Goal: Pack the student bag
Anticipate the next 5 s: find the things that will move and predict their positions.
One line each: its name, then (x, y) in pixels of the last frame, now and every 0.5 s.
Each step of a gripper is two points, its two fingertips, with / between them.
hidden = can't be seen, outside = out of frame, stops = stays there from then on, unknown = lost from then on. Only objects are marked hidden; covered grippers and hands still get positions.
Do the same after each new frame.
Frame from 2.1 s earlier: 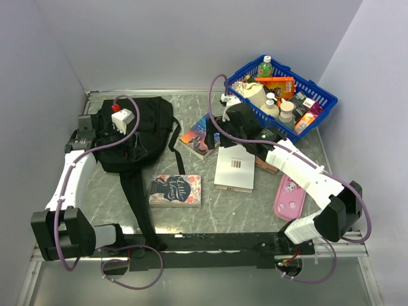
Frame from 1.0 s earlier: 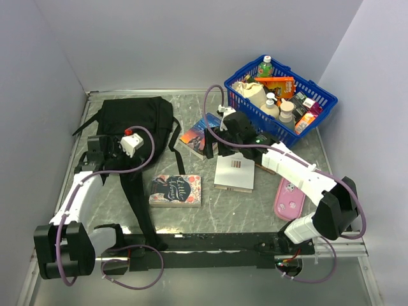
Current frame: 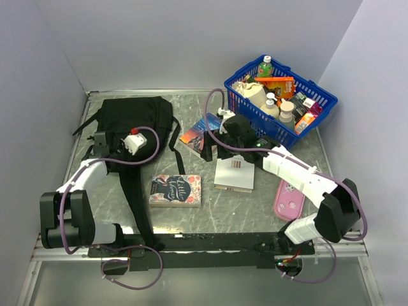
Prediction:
black backpack: (136, 135) (135, 126) (159, 144) (169, 157) (173, 163) (173, 163) (173, 163) (174, 165) (173, 170) (171, 174) (171, 175)
robot's left gripper: (129, 160)/(129, 160) (125, 125)/(125, 125) (147, 149)/(147, 149) (173, 174)/(176, 181) (167, 143)/(178, 160) (137, 143)/(153, 152) (145, 153)/(156, 163) (149, 158)/(149, 158) (149, 175)/(150, 176) (148, 146)/(156, 156) (166, 146)/(171, 156)
robot's right gripper: (202, 155)/(220, 151) (204, 153)/(222, 148) (209, 155)/(228, 152) (206, 163)/(225, 161) (213, 160)/(233, 159) (195, 167)/(214, 167) (193, 174)/(202, 174) (199, 176)/(202, 175) (204, 152)/(204, 152) (213, 169)/(213, 169) (207, 160)/(223, 157)

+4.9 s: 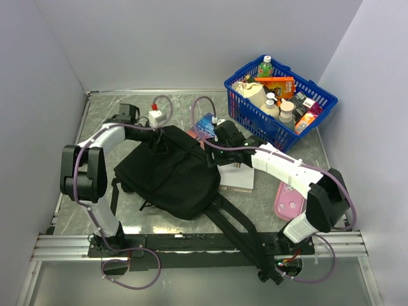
robot's left gripper: (163, 144)/(169, 152) (163, 131)/(164, 146) (174, 141)/(170, 153) (177, 145)/(174, 154) (176, 153)/(176, 153) (178, 149)/(178, 149) (177, 151)/(177, 151) (176, 152)/(176, 152) (176, 154)/(176, 154) (174, 159)/(174, 159) (161, 170)/(161, 170)
robot's right gripper: (207, 163)/(221, 160) (194, 131)/(208, 134) (188, 144)/(200, 149) (191, 147)/(202, 152) (191, 150)/(202, 155) (190, 146)/(204, 153) (183, 149)/(196, 157) (183, 152)/(187, 155) (185, 156)/(188, 159) (188, 157)/(188, 157) (194, 155)/(194, 155)

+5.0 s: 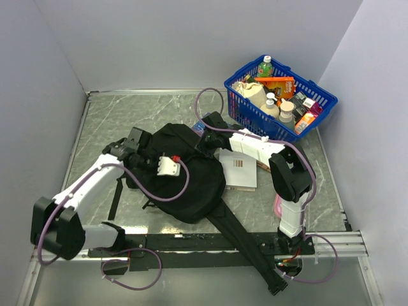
robot's left gripper: (160, 171)/(160, 171) (149, 186)/(149, 186) (152, 184)/(152, 184) stops
robot's right gripper: (194, 155)/(194, 155) (191, 151)/(201, 156) (172, 148)/(184, 153) (174, 168)/(185, 171) (172, 168)/(185, 171) (170, 166)/(183, 170) (175, 168)/(180, 170) (183, 177)/(188, 178) (168, 157)/(179, 162) (173, 165)/(183, 169) (174, 164)/(185, 168)

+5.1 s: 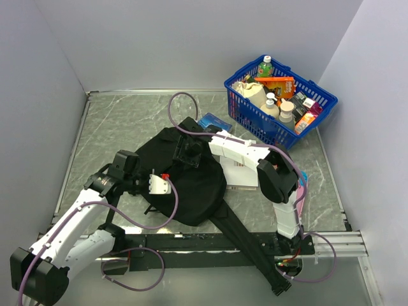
robot's left gripper: (154, 184)/(154, 184) (154, 183)/(154, 184) (161, 158)/(167, 172) (163, 161)/(171, 176) (163, 159)/(167, 167) (164, 158)/(171, 172) (164, 157)/(169, 169) (165, 159)/(165, 159) (164, 160)/(164, 160) (167, 163)/(167, 163) (168, 164)/(168, 164)
robot's right gripper: (174, 164)/(185, 168) (182, 174)/(187, 176) (183, 176)/(187, 178) (183, 176)/(187, 178) (183, 176)/(187, 178) (183, 176)/(187, 178) (183, 176)/(187, 178) (184, 175)/(190, 178) (204, 153)/(219, 162) (253, 169)/(264, 183) (261, 164)/(268, 179)

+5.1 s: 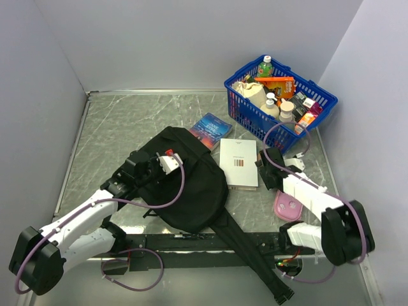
robot's left gripper: (168, 165)/(168, 165) (168, 167)/(168, 167) (169, 168)/(169, 168) (169, 169)/(169, 169) (169, 171)/(169, 171) (170, 172)/(170, 172) stops
robot's right gripper: (260, 165)/(267, 179) (262, 161)/(268, 175) (266, 158)/(271, 171) (270, 153)/(276, 166) (266, 158)/(270, 173) (266, 155)/(270, 168) (270, 154)/(274, 166) (272, 158)/(274, 163) (273, 161)/(273, 161) (273, 155)/(280, 168) (276, 160)/(282, 172)

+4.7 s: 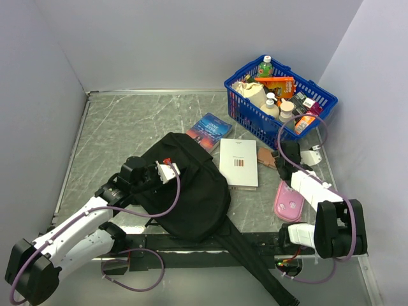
brown leather wallet: (269, 157) (269, 157) (268, 158) (266, 159) (248, 163) (242, 168) (241, 168) (240, 168) (238, 166) (237, 164) (240, 156)
robot's right gripper: (278, 155)/(284, 169) (276, 161)/(279, 168) (277, 165)/(277, 165) (272, 153)/(272, 153) (248, 141)/(248, 141) (240, 146)/(253, 156) (246, 160)/(257, 168) (246, 165)/(254, 172) (247, 165)/(253, 169) (249, 165)/(249, 165) (249, 152)/(249, 152)

